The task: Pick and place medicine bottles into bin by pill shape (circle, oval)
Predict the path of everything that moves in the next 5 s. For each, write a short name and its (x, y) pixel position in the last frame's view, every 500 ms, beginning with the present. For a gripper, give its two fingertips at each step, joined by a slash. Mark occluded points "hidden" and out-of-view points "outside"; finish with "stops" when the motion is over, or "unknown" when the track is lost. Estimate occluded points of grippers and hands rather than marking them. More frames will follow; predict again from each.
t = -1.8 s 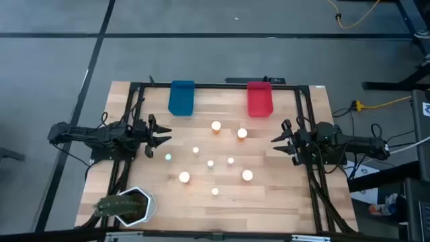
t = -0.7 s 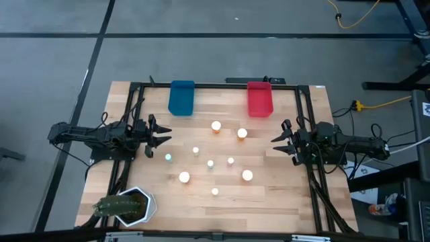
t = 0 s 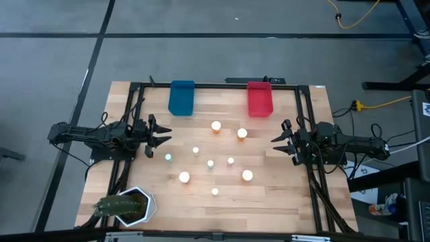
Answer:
robot's right gripper: (273, 148)/(271, 142) (274, 148)/(271, 142) (272, 146)/(270, 141) (271, 144)/(270, 139) (270, 145)/(269, 140) (267, 147)/(266, 143) (265, 152)/(264, 148) (264, 148)/(264, 143) (264, 149)/(264, 144) (264, 148)/(264, 144) (264, 138)/(265, 134)

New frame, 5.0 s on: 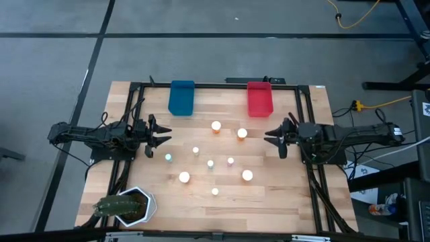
robot's right gripper: (264, 138)/(265, 134) (265, 140)/(265, 136) (262, 147)/(262, 142) (263, 150)/(263, 145) (262, 148)/(262, 143) (262, 148)/(262, 143) (263, 149)/(263, 143) (265, 144)/(265, 138) (265, 144)/(265, 138) (266, 144)/(266, 139) (263, 139)/(264, 134)

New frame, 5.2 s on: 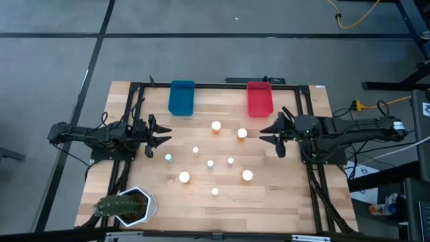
robot's right gripper: (259, 138)/(259, 132) (246, 135)/(247, 130) (239, 137)/(240, 131) (242, 143)/(243, 138) (244, 145)/(244, 139) (242, 136)/(243, 131) (241, 132)/(243, 127) (240, 126)/(244, 116) (249, 128)/(253, 118) (241, 152)/(239, 140) (237, 163)/(235, 152)

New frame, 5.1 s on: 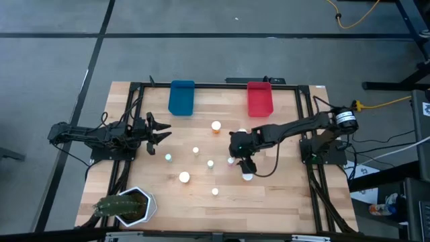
small white-capped bottle: (230, 162) (230, 162) (230, 162) (230, 162) hidden hidden hidden hidden (259, 100) hidden hidden
robot's right gripper: (237, 165)/(235, 153) (232, 165)/(230, 154) (230, 164)/(229, 155) (230, 162)/(229, 156) (228, 160)/(227, 155) (233, 136)/(233, 131) (250, 96)/(252, 91) (258, 100)/(260, 97) (257, 103)/(260, 98) (255, 100)/(259, 94) (237, 130)/(237, 124)

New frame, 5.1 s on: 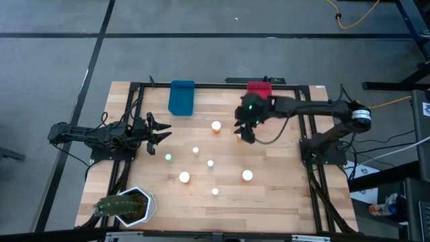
robot's right gripper: (234, 133)/(235, 127) (230, 153)/(230, 145) (222, 151)/(224, 143) (221, 135)/(225, 129) (228, 128)/(231, 122) (223, 130)/(225, 124) (223, 133)/(226, 124) (222, 134)/(224, 121) (217, 133)/(220, 120) stops

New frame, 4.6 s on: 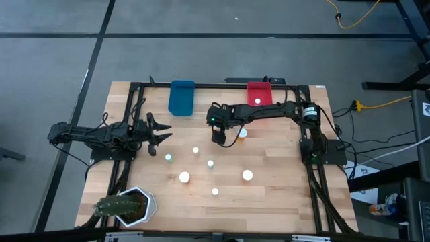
robot's left gripper: (171, 127)/(172, 134) (171, 127)/(172, 134) (170, 123)/(172, 129) (169, 119)/(171, 125) stops
robot's right gripper: (215, 132)/(219, 120) (214, 131)/(218, 121) (213, 126)/(216, 118) (209, 122)/(212, 114) (214, 123)/(216, 116) (221, 123)/(223, 115) (226, 129)/(228, 122) (218, 129)/(222, 116) (220, 132)/(223, 119) (222, 132)/(224, 120) (216, 129)/(218, 117)

